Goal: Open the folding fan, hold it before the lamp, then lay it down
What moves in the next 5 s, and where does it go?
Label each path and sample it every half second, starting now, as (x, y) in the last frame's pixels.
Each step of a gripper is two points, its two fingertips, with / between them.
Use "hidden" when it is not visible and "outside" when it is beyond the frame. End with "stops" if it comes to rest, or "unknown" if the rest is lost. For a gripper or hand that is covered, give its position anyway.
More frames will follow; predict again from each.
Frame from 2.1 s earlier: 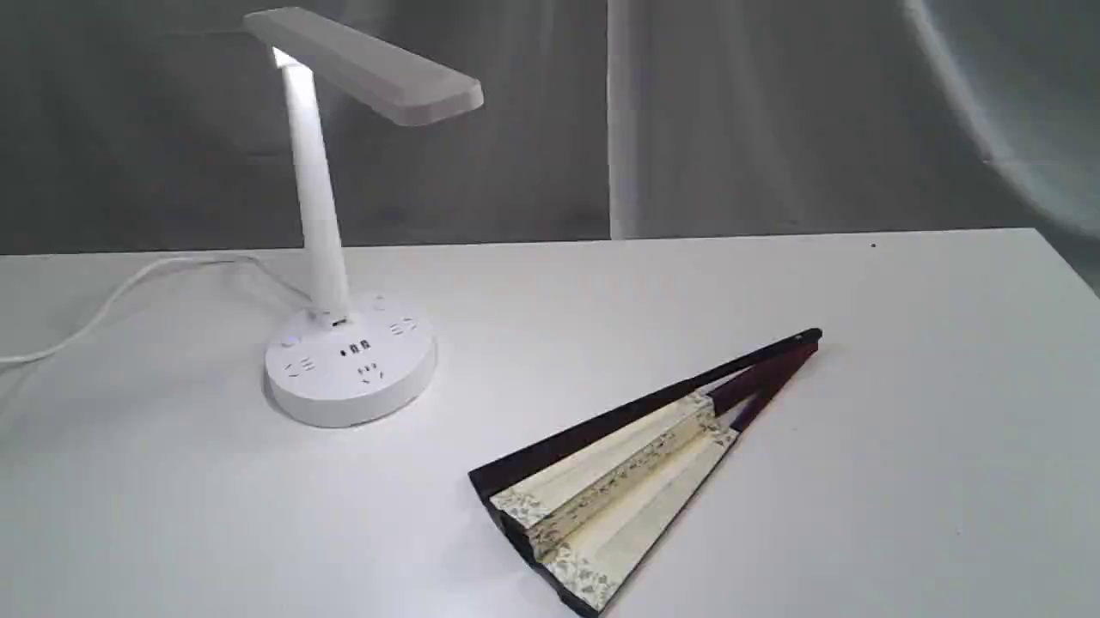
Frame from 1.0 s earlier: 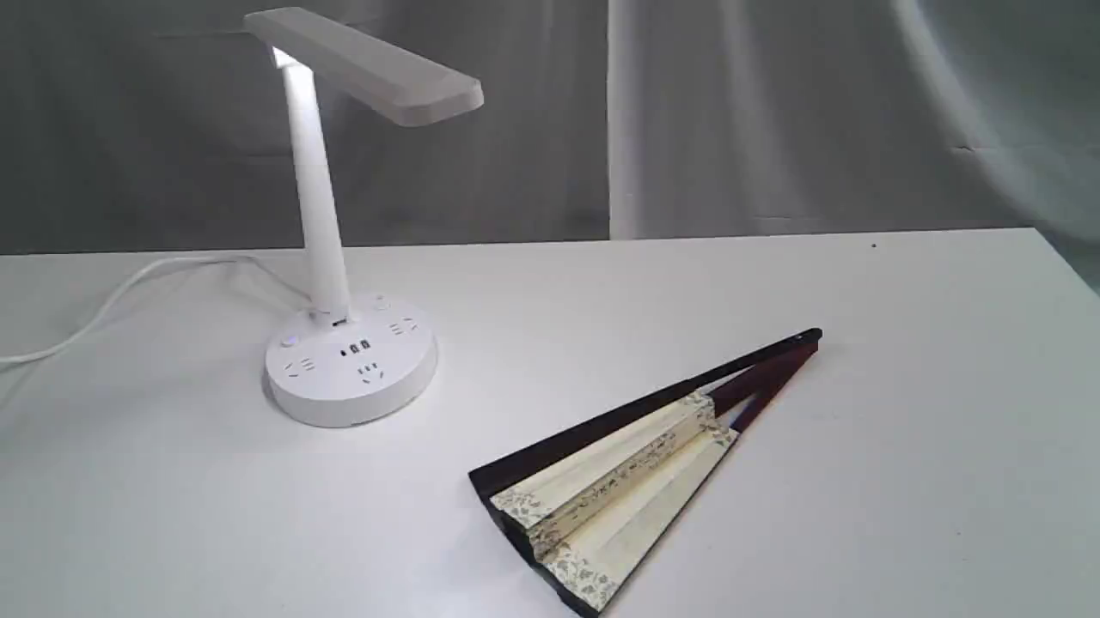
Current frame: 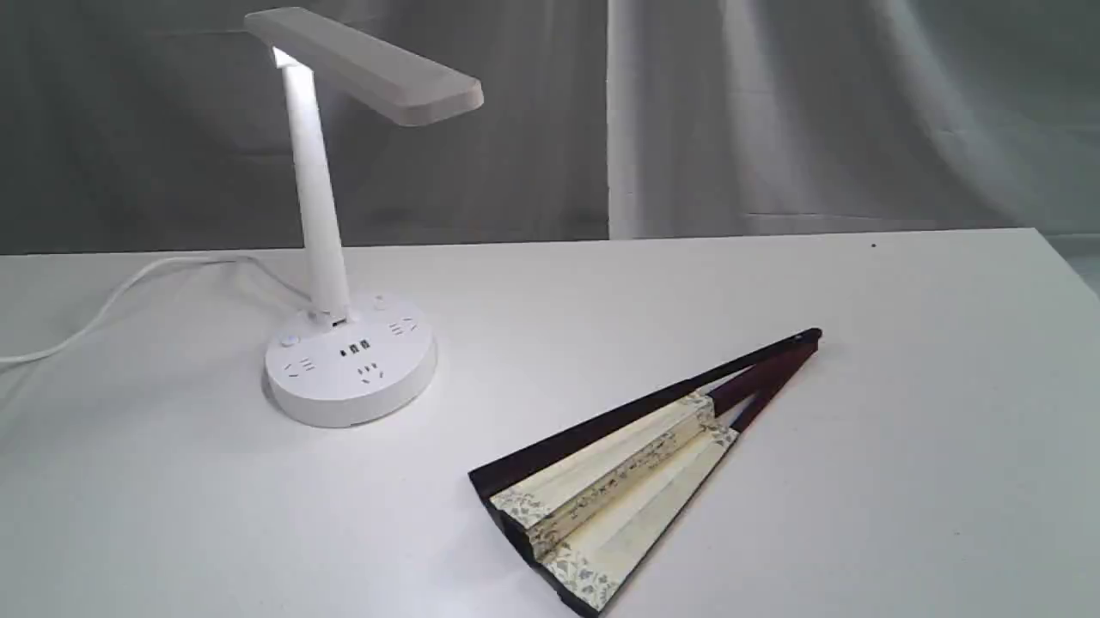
folding paper fan: (629, 467) (629, 467) (629, 467) (629, 467) (629, 467) (629, 467) (629, 467) (629, 467) (629, 467) (634, 468) (657, 472)
robot's left gripper: outside outside outside (17, 524)/(18, 524) (85, 526)/(85, 526) (284, 549)/(285, 549) (428, 453)/(449, 463) (506, 439)/(557, 474) (549, 448)/(602, 477) (555, 463)/(614, 496) (581, 488)/(626, 531)
robot's right gripper: outside outside outside (1032, 456)/(1085, 460) (969, 499)/(1005, 500) (938, 493)/(973, 493) (934, 483)/(968, 484) stops

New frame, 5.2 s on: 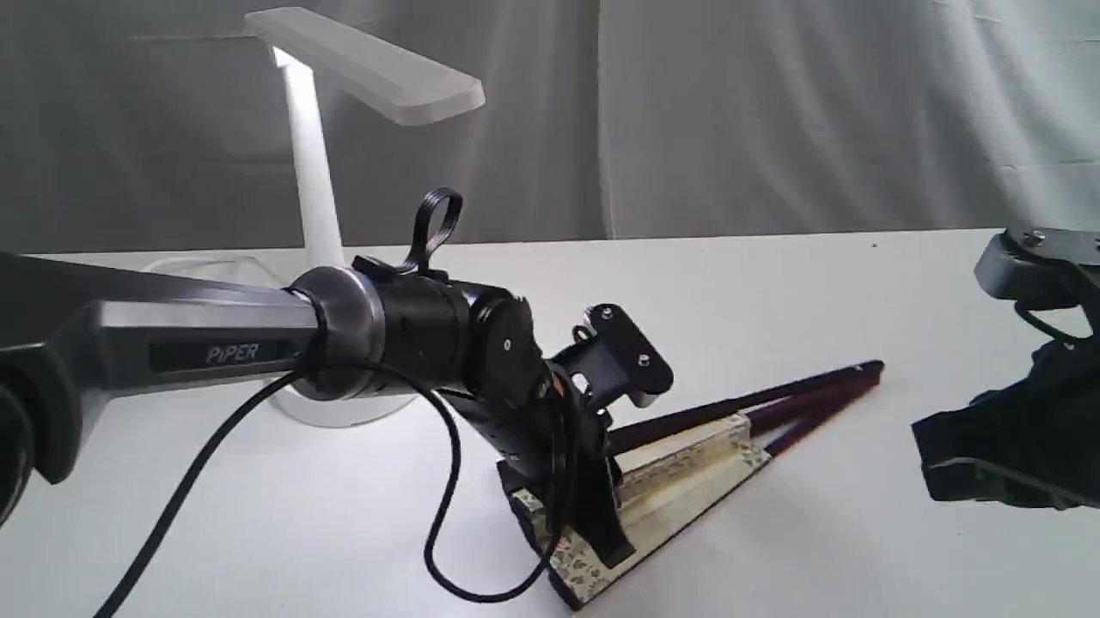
folding paper fan: (667, 474) (696, 498) (699, 496) (699, 498) (683, 507) (669, 497) (667, 482) (678, 451) (711, 387) (698, 350) (687, 326)
robot's left gripper: (587, 490)/(608, 520) (595, 481)/(596, 517) (592, 436)/(595, 510) (569, 446)/(619, 500) (590, 488)/(656, 521) (578, 516)/(643, 552) (570, 453)/(635, 487) (561, 462)/(600, 481) (553, 454)/(592, 473) (489, 389)/(526, 404) (427, 329)/(459, 336)
robot's right gripper: (929, 480)/(962, 480) (912, 497)/(942, 492) (819, 428)/(858, 430) (788, 420)/(822, 420) (748, 484)/(775, 486) (737, 489)/(760, 493) (723, 482)/(730, 484) (755, 453)/(761, 458) (769, 377)/(773, 380) (749, 348)/(752, 353) (749, 302)/(752, 307)

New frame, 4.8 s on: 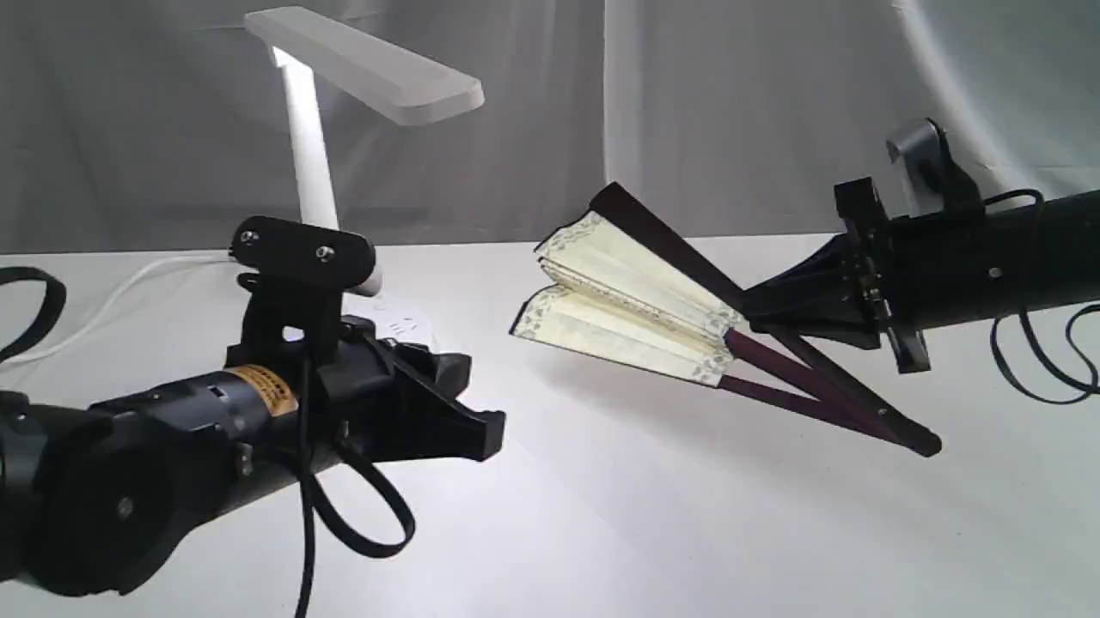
folding paper fan: (687, 321) (686, 333) (679, 310) (673, 296) (676, 305) (676, 305) (658, 308) (634, 312) (636, 302) (639, 291) (652, 304)
robot's left gripper: (432, 365)/(471, 375) (462, 314)/(475, 314) (489, 364)/(527, 348) (500, 400)/(509, 353) (555, 405)/(556, 335) (549, 403)/(538, 328) (564, 339)/(550, 265) (580, 320)/(572, 267) (579, 337)/(571, 274) (560, 333)/(549, 270) (540, 302)/(536, 286)
robot's right gripper: (745, 309)/(749, 315) (749, 324)/(752, 330) (739, 302)/(742, 308) (739, 282)/(742, 288) (741, 297)/(745, 303) (741, 292)/(744, 298) (727, 297)/(730, 303) (699, 306)/(703, 311) (702, 280)/(705, 287) stops

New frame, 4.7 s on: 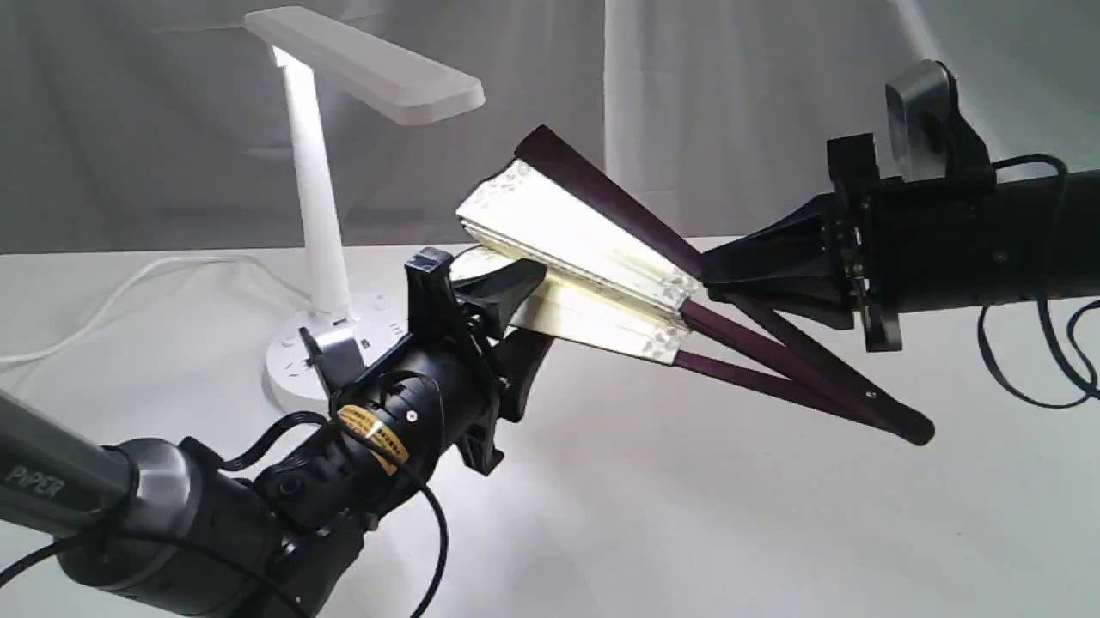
folding paper fan: (639, 287) (661, 316) (682, 345) (707, 382) (721, 390) (725, 376) (716, 344) (701, 306) (693, 284) (689, 273) (687, 264)
robot's left gripper: (552, 328)/(539, 266) (535, 290)/(533, 284) (563, 307)/(563, 304) (600, 335)/(599, 333) (607, 342)/(607, 340) (601, 304)/(600, 302) (570, 303)/(570, 300) (497, 270)/(497, 268) (467, 298)/(466, 296) (413, 313)/(413, 311) (404, 306)/(403, 304)
robot's right gripper: (703, 272)/(706, 278) (704, 274)/(707, 280) (691, 268)/(709, 310) (682, 275)/(695, 324) (685, 297)/(687, 308) (686, 272)/(687, 281) (752, 246)/(752, 255) (870, 226)/(869, 235) (931, 219)/(930, 228) (981, 218)/(979, 227) (994, 218)/(992, 228)

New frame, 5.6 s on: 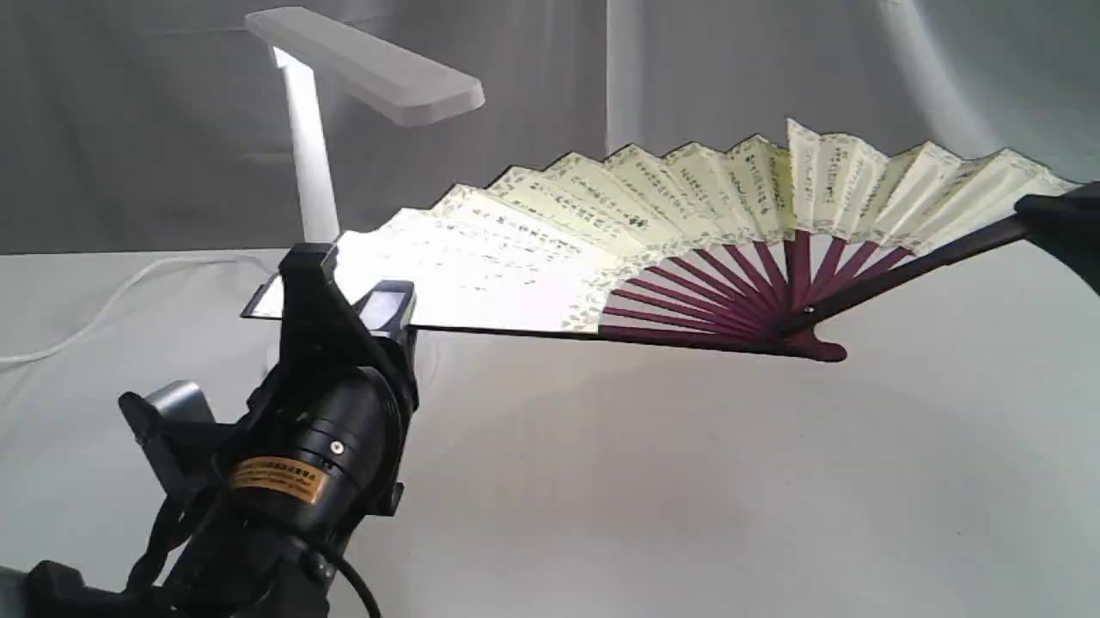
folding paper fan: (684, 254) (680, 242) (675, 230) (630, 233) (557, 246) (485, 259) (478, 241) (470, 222) stops
robot's left gripper: (401, 297)/(401, 295) (409, 284)/(408, 281) (407, 306)/(406, 303) (335, 326)/(334, 323) (201, 364)/(200, 362) (76, 371)/(74, 368) (24, 342)/(21, 338) stops
robot's right gripper: (1021, 211)/(1019, 221) (1084, 190)/(1081, 201) outside/(1098, 177) (1070, 205)/(1067, 216) (966, 226)/(964, 237) (901, 213)/(899, 225) (920, 158)/(917, 171) stops

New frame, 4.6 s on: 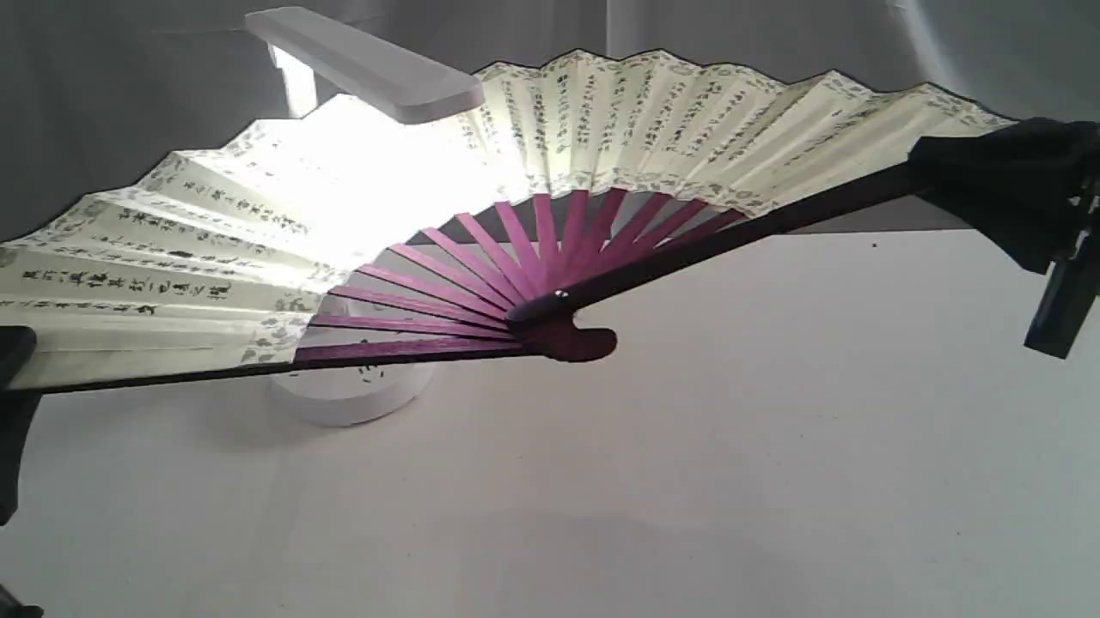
folding paper fan: (466, 216) (466, 218) (462, 227) (466, 239) (490, 296) (535, 321) (619, 343) (666, 394) (708, 419) (742, 430) (758, 449)
robot's left gripper: (21, 343)/(18, 340) (24, 349)/(21, 345) (24, 358)/(21, 355) (26, 363)/(23, 360) (64, 416)/(62, 412) (147, 443)/(146, 439) (262, 427)/(261, 424) (353, 440)/(353, 437) (387, 479)/(387, 476) (375, 517)/(379, 460) (378, 513)/(383, 442)
robot's right gripper: (919, 161)/(916, 174) (918, 162)/(915, 175) (917, 165)/(914, 178) (915, 170)/(913, 183) (910, 218)/(910, 232) (929, 249)/(930, 263) (1009, 286)/(1012, 302) (1062, 330)/(1067, 346) (1053, 401)/(1059, 417) (1093, 409)/outside (1096, 411)/outside

